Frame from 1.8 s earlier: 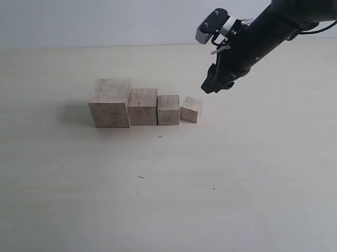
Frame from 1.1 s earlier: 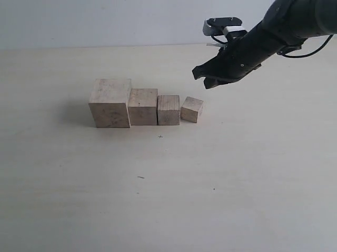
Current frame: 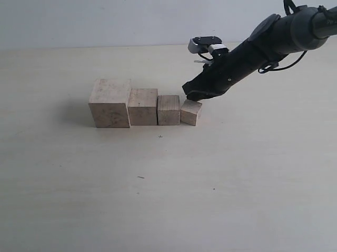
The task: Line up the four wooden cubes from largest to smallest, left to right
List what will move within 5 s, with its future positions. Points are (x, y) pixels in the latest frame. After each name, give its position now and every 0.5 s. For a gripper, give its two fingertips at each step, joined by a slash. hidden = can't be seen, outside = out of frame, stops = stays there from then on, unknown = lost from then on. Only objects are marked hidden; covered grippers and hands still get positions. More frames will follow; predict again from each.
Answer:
robot's right gripper: (189, 100)/(189, 100) (214, 86)/(214, 86) (212, 117)/(212, 117) (203, 112)/(204, 112) (198, 109)/(198, 109) (197, 109)/(198, 109) (198, 109)/(198, 109) (202, 110)/(202, 110) (201, 108)/(201, 108) (201, 106)/(201, 106) (201, 112)/(201, 112)

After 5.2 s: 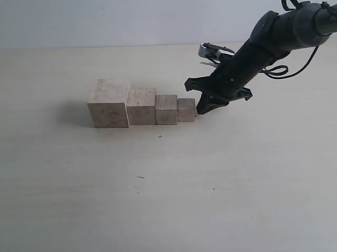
robot's right gripper: (198, 111)/(198, 111) (195, 111)/(195, 111) (206, 102)/(206, 102) (222, 19)/(222, 19) outside outside outside outside outside outside outside

